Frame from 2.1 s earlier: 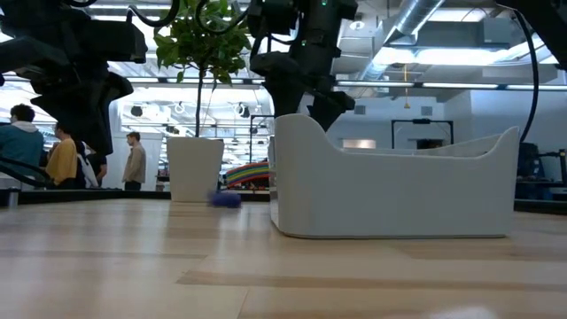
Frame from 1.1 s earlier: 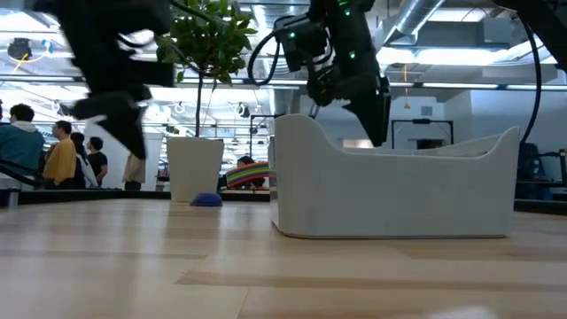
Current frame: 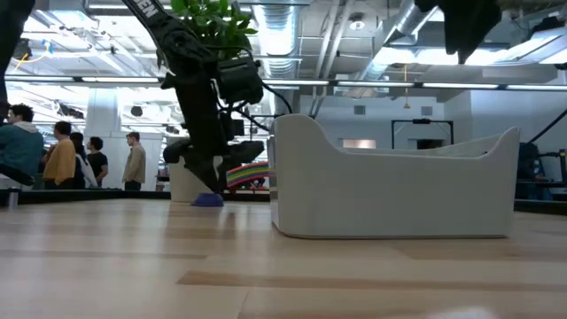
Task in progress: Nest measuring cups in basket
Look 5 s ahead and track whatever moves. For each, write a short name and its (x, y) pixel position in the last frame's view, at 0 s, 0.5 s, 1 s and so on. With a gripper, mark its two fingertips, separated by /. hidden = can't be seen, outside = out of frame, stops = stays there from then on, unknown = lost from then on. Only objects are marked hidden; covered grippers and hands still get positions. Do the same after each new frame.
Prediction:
purple measuring cup: (206, 200) (147, 204) (87, 208) (87, 208) (93, 208) (99, 208) (100, 207) (90, 206) (97, 216) (73, 215) (73, 215)
robot's left gripper: (216, 196)/(230, 197) (152, 201)/(168, 203) (113, 119)/(126, 114) outside (36, 161)/(31, 167) (82, 203)/(78, 211) (137, 180)/(140, 180) (134, 219)/(137, 218) (136, 186)/(135, 162) (77, 194)/(67, 180) (90, 184)/(83, 187)
robot's right gripper: (451, 57)/(463, 65) (453, 53)/(463, 62) (419, 42)/(432, 56) outside outside (230, 59)/(247, 80) (243, 65)/(258, 86) (258, 72)/(272, 92) (285, 65)/(296, 82) outside/(406, 11) outside

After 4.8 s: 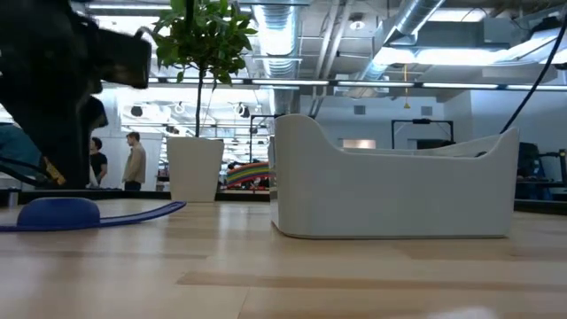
purple measuring cup: (73, 215) (73, 215) (93, 218) (55, 278) (50, 278) (50, 278) (50, 278) (50, 278) (42, 281) (13, 294) (13, 294)
white plastic basket: (394, 185) (394, 185) (394, 185) (394, 185) (394, 185) (394, 185) (378, 186) (372, 187) stops
robot's left gripper: (82, 186)/(73, 182) (106, 193)/(96, 199) (124, 233)/(112, 239) (60, 236)/(26, 231) outside outside outside outside outside outside outside
robot's right gripper: outside outside outside outside/(401, 4) outside/(348, 124) (185, 79)/(281, 159) (83, 159)/(203, 235) (92, 167)/(194, 226) (38, 162)/(154, 233) outside/(100, 255) outside/(95, 257)

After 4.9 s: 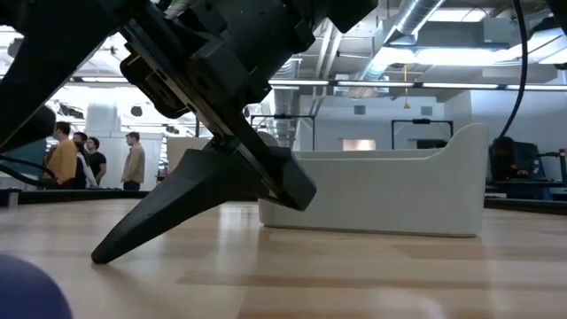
purple measuring cup: (13, 294) (13, 294) (13, 294) (15, 295) (16, 296) (13, 259) (6, 197) (33, 157) (111, 151) (257, 191) (234, 193)
robot's left gripper: outside outside outside outside outside (1, 256)/outside (24, 252)/(23, 252) (43, 251)/(43, 250) (72, 234)/(72, 234) (169, 207)/(168, 207) (187, 207)/(187, 207)
robot's right gripper: outside/(99, 256) outside/(85, 254) outside/(79, 258) outside/(80, 257) outside/(87, 262) outside/(94, 263) outside/(93, 266) outside/(103, 254) outside/(130, 234) (30, 35)/(177, 148) (38, 42)/(179, 148)

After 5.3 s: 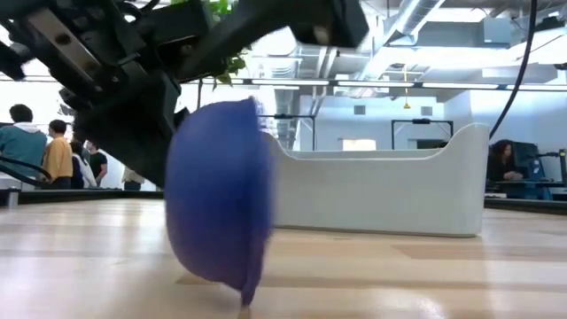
purple measuring cup: (220, 195) (152, 236) (152, 236) (152, 236) (152, 236) (152, 236) (152, 236) (152, 236) (144, 235) (124, 234) (107, 230)
robot's left gripper: (203, 209)/(203, 209) (226, 195)/(226, 195) (18, 130)/(17, 130) (15, 146)/outside (43, 146)/(21, 141) (45, 146)/(23, 141) (55, 145)/(36, 141) (67, 147)/(53, 143) (67, 147)/(52, 143) (67, 146)/(52, 143) (73, 145)/(60, 142)
robot's right gripper: outside/(185, 76) outside/(206, 54) outside (317, 102)/(335, 130) (257, 175)/(248, 168) (244, 159)/(227, 164) (253, 176)/(220, 173) (254, 190)/(216, 187) (242, 221)/(208, 208) (220, 213)/(193, 202) (214, 210)/(189, 200)

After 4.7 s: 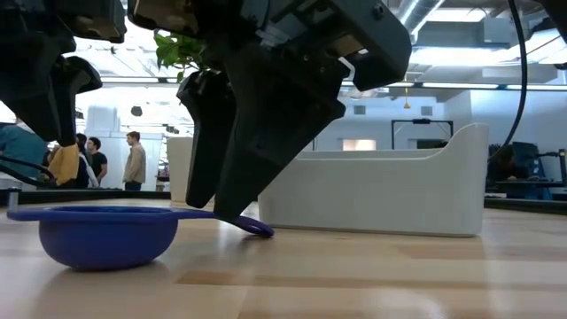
purple measuring cup: (124, 234) (96, 228) (80, 232) (93, 229) (106, 226) (126, 215) (172, 176) (218, 137) (258, 107) (271, 117) (283, 127)
white plastic basket: (372, 187) (372, 187) (372, 187) (376, 187) (381, 188) stops
robot's left gripper: (69, 146)/(54, 142) (73, 145)/(60, 142) (79, 146)/(67, 143) (71, 150)/(59, 149) (62, 153)/(50, 154) (53, 154)/(41, 157) (52, 154)/(38, 157) (47, 153)/(33, 157) stops
robot's right gripper: (220, 212)/(193, 202) (210, 239)/(187, 222) (200, 250)/(180, 231) (190, 245)/(185, 237) (199, 236)/(196, 230) (218, 225)/(214, 221) (185, 101)/(190, 117) (267, 104)/(264, 112) (298, 106)/(296, 109) (310, 115)/(309, 118) (308, 113)/(311, 117)

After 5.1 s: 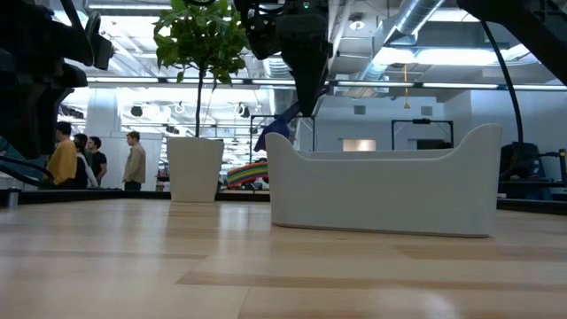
purple measuring cup: (283, 127) (284, 128) (299, 135) (317, 131) (315, 139) (317, 151) stops
robot's left gripper: (46, 154)/(33, 159) (44, 155)/(31, 159) (44, 155)/(31, 159) (46, 154)/(33, 159) (46, 154)/(33, 159) (49, 154)/(37, 158) (54, 153)/(44, 157) (61, 152)/(53, 157) (76, 155)/(72, 159) stops
robot's right gripper: (308, 113)/(311, 117) (309, 114)/(310, 117) (326, 127)/(327, 129) (340, 124)/(341, 125) (329, 120)/(330, 123) (330, 121)/(334, 123) (349, 50)/(360, 52) (377, 86)/(389, 87) (334, 99)/(338, 103) (348, 108)/(348, 108) (344, 130)/(345, 130)

